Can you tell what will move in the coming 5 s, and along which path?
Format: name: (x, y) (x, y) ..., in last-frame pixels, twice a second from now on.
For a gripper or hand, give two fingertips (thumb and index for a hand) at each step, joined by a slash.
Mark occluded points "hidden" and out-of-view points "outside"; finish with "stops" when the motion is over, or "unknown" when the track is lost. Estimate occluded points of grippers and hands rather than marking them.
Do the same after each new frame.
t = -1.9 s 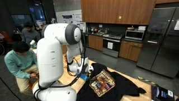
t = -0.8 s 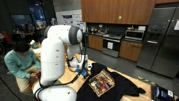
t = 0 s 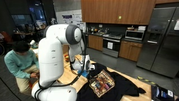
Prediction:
gripper: (89, 81)/(88, 81) (88, 81)/(88, 81) (89, 80)/(87, 79) (89, 80)/(87, 79) (89, 83)/(89, 83) (88, 85)/(88, 85) (88, 84)/(88, 84) (88, 84)/(87, 84) (87, 85)/(87, 85) (86, 83)/(86, 83) (85, 82)/(85, 82)

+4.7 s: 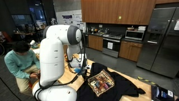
black sweatshirt with colorful print: (106, 85) (105, 85) (104, 84) (103, 84) stops
gripper: (86, 82)/(85, 82) (85, 82)/(85, 82) (84, 80)/(84, 80) (82, 78)/(81, 78) (86, 77)/(84, 76) (93, 75)/(89, 72) (98, 75)/(96, 71) (107, 75)/(106, 70) (112, 76)/(113, 72) (112, 76)/(114, 72) (109, 76)/(111, 72)

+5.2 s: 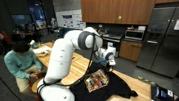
walking person's hand: outside outside outside outside outside (20, 35)/(22, 35) (33, 33)/(34, 33) (48, 32)/(49, 32) outside outside outside
gripper: (106, 75)/(109, 72) (105, 75)/(108, 71) (104, 74)/(107, 70) (105, 72)/(109, 68) (107, 72)/(111, 69) (109, 71)/(111, 70) (109, 71)/(111, 70) (108, 72)/(111, 70) (109, 72)/(110, 71) (110, 72)/(110, 72) (113, 70)/(113, 70)

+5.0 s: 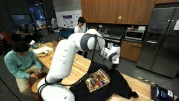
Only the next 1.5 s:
gripper: (113, 70)/(113, 70) (115, 70)/(115, 70) (115, 74)/(117, 73) (106, 71)/(110, 68)

